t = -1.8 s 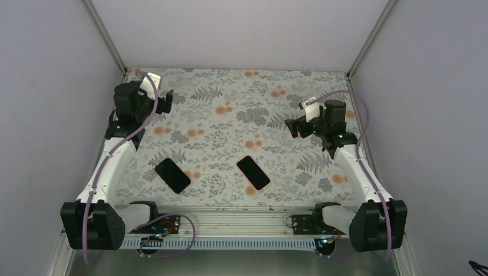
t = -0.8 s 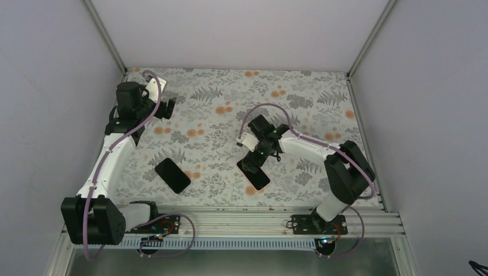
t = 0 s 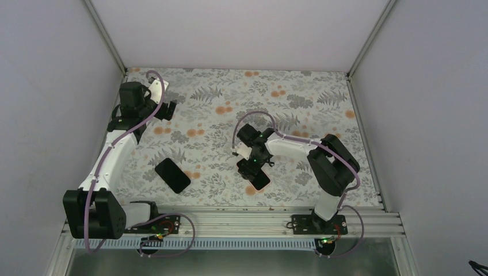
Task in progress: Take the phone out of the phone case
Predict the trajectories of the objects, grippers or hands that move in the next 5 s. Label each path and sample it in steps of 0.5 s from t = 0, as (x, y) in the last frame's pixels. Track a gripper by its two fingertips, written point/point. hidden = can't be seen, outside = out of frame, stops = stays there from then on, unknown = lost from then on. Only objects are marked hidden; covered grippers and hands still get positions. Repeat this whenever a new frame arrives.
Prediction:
black smartphone: (253, 173) (255, 172) (255, 168) (257, 164) (258, 162) (258, 162) (258, 159) (246, 132) (236, 125) (236, 121) (235, 117)
pink phone case: (253, 173) (255, 172) (255, 168) (257, 164) (258, 162) (258, 162) (258, 159) (246, 132) (236, 125) (236, 121) (235, 117)
robot's left gripper: (152, 90)/(175, 101) (155, 90)/(178, 103) (175, 91)/(194, 107) (180, 92)/(198, 108) (180, 93)/(198, 108) (183, 93)/(200, 109) (201, 101)/(212, 115) (217, 114)/(221, 118) (224, 112)/(228, 113) (228, 116)/(230, 116) (231, 116)/(231, 116)
robot's right gripper: (244, 178)/(257, 161) (246, 174)/(256, 159) (247, 171)/(252, 150) (254, 170)/(263, 150) (257, 172)/(267, 154) (256, 172)/(267, 154) (259, 166)/(268, 151) (248, 142)/(259, 125) (238, 135)/(248, 117) (237, 131)/(247, 114) (233, 132)/(245, 111)

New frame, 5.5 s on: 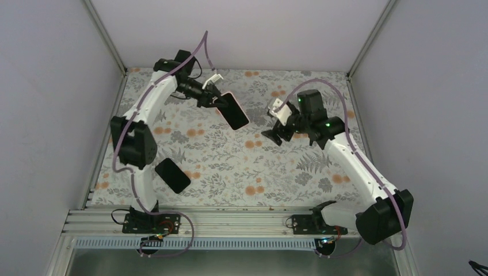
black smartphone: (233, 111) (231, 121) (232, 126) (233, 127) (232, 125) (233, 124) (233, 123) (233, 125) (233, 130) (238, 126) (235, 118)
pink phone case: (233, 111) (231, 121) (233, 125) (234, 126) (233, 124) (234, 124) (234, 123) (233, 125) (233, 129) (238, 125) (235, 117)
robot's left gripper: (228, 103)/(228, 105) (226, 117)/(226, 119) (227, 120)/(226, 122) (228, 122)/(228, 124) (227, 121)/(227, 124) (228, 118)/(228, 121) (228, 119)/(228, 120) (228, 119)/(228, 120) (230, 120)/(230, 122) (234, 119)/(234, 121) (236, 91)/(239, 108)
robot's right gripper: (262, 134)/(274, 112) (259, 148)/(262, 126) (255, 143)/(256, 123) (253, 136)/(255, 116) (253, 130)/(257, 110) (254, 129)/(261, 107) (249, 130)/(257, 109) (244, 131)/(249, 108) (242, 138)/(241, 118) (243, 133)/(241, 122) (241, 128)/(241, 127)

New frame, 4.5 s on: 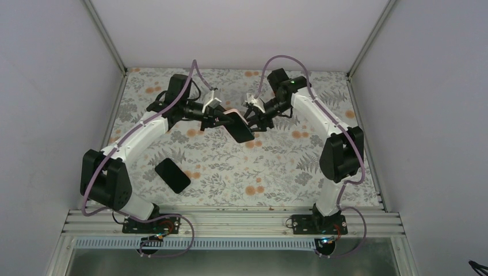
black smartphone: (238, 126) (236, 117) (247, 105) (259, 75) (260, 67) (258, 66) (254, 67) stops
pink phone case: (238, 125) (236, 117) (247, 105) (260, 75) (261, 67) (259, 66) (256, 67) stops
robot's left gripper: (234, 118)/(234, 120) (236, 86)/(240, 107) (229, 77)/(241, 102) (243, 80)/(257, 103) (245, 79)/(262, 98) (244, 76)/(262, 93) (243, 73)/(262, 88) (243, 76)/(261, 92) (240, 74)/(259, 90) (239, 72)/(256, 85) (243, 73)/(254, 80)
robot's right gripper: (243, 132)/(241, 123) (240, 129)/(240, 128) (254, 110)/(254, 109) (263, 83)/(264, 83) (263, 76)/(264, 76) (261, 75)/(262, 75) (256, 78)/(258, 78) stops

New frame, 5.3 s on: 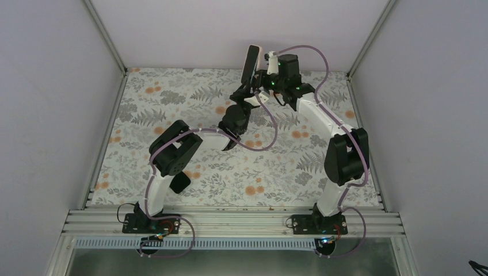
black smartphone: (251, 64) (251, 69) (241, 87) (236, 116) (239, 147) (241, 154) stops
pink phone case: (252, 65) (259, 71) (278, 83) (285, 113) (282, 153) (287, 159) (287, 159) (287, 159) (287, 159) hidden (287, 159)
smartphone in black case: (172, 175) (172, 175) (172, 175) (172, 175) (172, 175) (172, 175) (172, 175) (172, 175) (172, 176) (177, 172) (185, 166)
robot's left gripper: (249, 77)/(252, 80) (251, 79)/(253, 81) (238, 85)/(239, 87) (235, 132)/(235, 134) (237, 154)/(237, 156) (255, 162)/(248, 184) (184, 99)/(184, 100) (159, 143)/(159, 143) (161, 160)/(161, 160) (159, 168)/(159, 168) (154, 159)/(161, 165)
robot's right gripper: (251, 76)/(253, 76) (256, 78)/(258, 77) (282, 90)/(284, 90) (281, 120)/(282, 120) (289, 161)/(290, 161) (294, 147)/(308, 137) (243, 156)/(243, 155) (197, 184)/(197, 184) (192, 190)/(192, 189) (200, 175)/(200, 174) (210, 169)/(210, 151)

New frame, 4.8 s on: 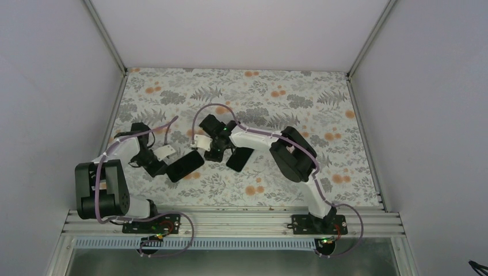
smartphone in black case: (185, 166) (185, 166) (185, 166) (185, 166) (185, 166) (185, 166) (185, 167) (192, 167) (197, 152) (206, 144) (208, 146)
robot's left gripper: (163, 172)/(164, 173) (135, 143)/(154, 153) (131, 135)/(153, 143) (132, 137)/(153, 145) (130, 139)/(151, 146) (132, 140)/(152, 147) (134, 141)/(154, 148) (140, 135)/(158, 142) (166, 128)/(177, 132) (180, 133)/(186, 132) (179, 134)/(184, 132)
robot's right gripper: (207, 160)/(209, 154) (205, 168)/(196, 149) (199, 173)/(188, 153) (195, 173)/(186, 153) (193, 172)/(184, 152) (194, 175)/(185, 156) (194, 174)/(187, 156) (202, 172)/(199, 155) (206, 158)/(207, 140) (205, 147)/(208, 129) (205, 145)/(208, 123)

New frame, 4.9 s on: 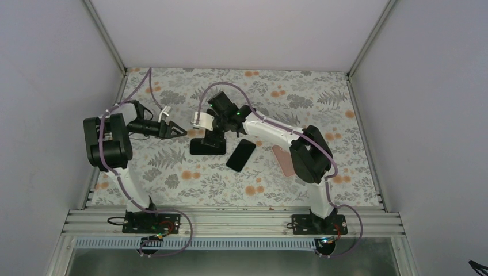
smartphone in black case: (208, 146) (208, 146) (208, 146) (208, 146) (210, 146) (206, 135) (198, 134) (196, 133) (211, 119) (227, 133) (231, 136)
robot's left gripper: (180, 134)/(186, 133) (173, 131)/(180, 130) (172, 131)/(179, 130) (172, 133)/(179, 131) (175, 134)/(182, 133) (186, 139)/(191, 137) (193, 134)/(194, 133) (194, 134)/(194, 134) (206, 116)/(206, 119) (221, 131)/(221, 134) (223, 134)/(223, 136)
robot's right gripper: (203, 142)/(206, 121) (210, 156)/(211, 135) (211, 157)/(212, 137) (212, 156)/(213, 137) (215, 154)/(216, 138) (210, 144)/(213, 127) (199, 141)/(202, 123) (199, 143)/(203, 120) (232, 132)/(235, 110) (245, 142)/(246, 120) (248, 140)/(248, 119)

